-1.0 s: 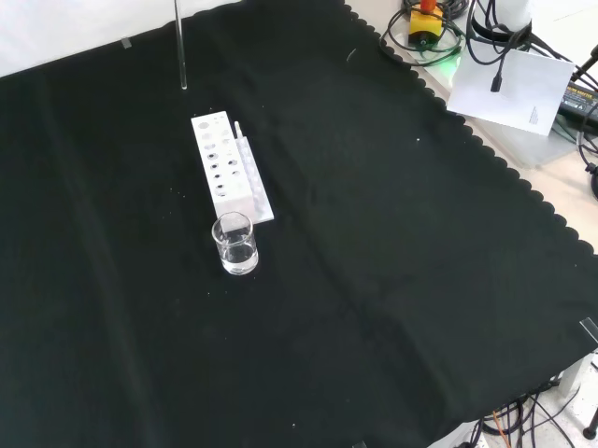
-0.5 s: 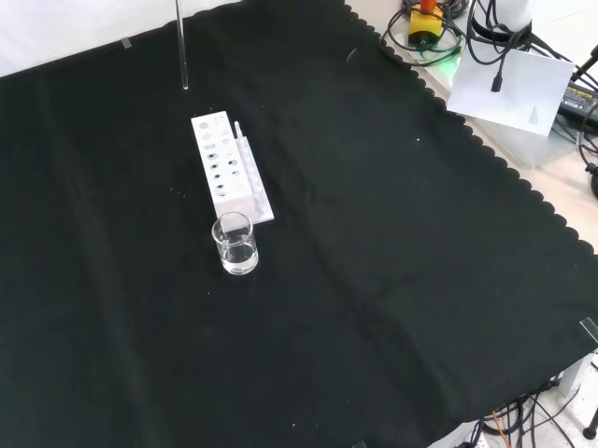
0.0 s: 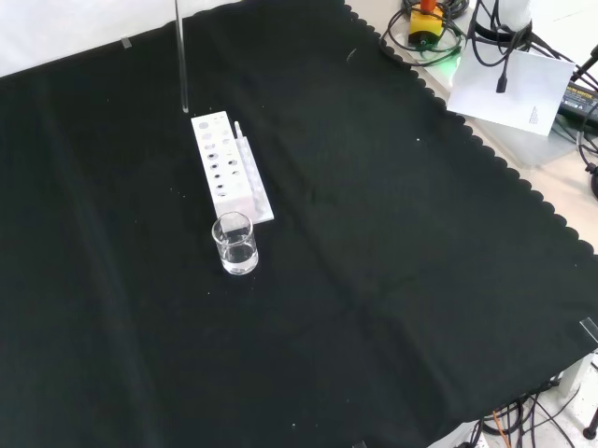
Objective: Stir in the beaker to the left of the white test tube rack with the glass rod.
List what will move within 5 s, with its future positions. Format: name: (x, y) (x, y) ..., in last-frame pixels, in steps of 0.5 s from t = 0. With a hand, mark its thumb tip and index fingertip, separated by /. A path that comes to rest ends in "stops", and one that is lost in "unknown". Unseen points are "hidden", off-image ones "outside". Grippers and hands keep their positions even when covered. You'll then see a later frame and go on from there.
glass rod: (180, 42) (197, 83) (198, 97) (196, 103) (215, 135) (223, 158) (229, 180) (235, 203) (234, 216) (220, 212) (219, 194)
white five-fingered robot hand: outside (208, 46)/(197, 51) (201, 44)/(190, 49) (198, 52)/(187, 58) (218, 86)/(208, 93) (226, 110)/(216, 118) (232, 135)/(221, 143) (236, 161)/(227, 172) (235, 175)/(224, 186) (219, 173)/(208, 183) (217, 150)/(206, 161)

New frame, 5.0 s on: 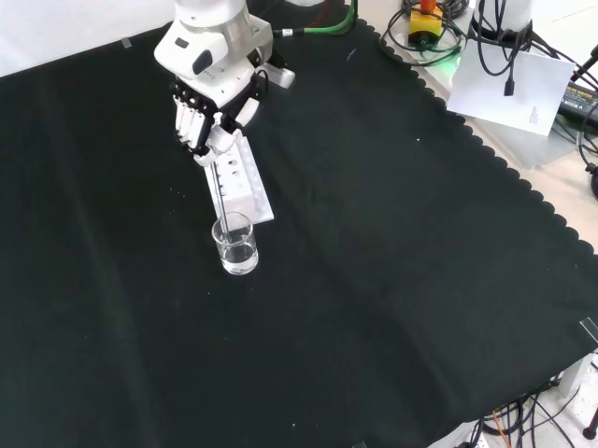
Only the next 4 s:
glass rod: (219, 194) (240, 204) (224, 213) (221, 203) (223, 202) (224, 203) (216, 196) (229, 203) (223, 204)
white five-fingered robot hand: (217, 150)/(206, 161) (240, 162)/(231, 173) (224, 173)/(214, 184) (220, 162)/(210, 172) (224, 161)/(213, 172) (223, 161)/(212, 171) (213, 152)/(203, 163) (229, 160)/(219, 170) (223, 162)/(213, 172)

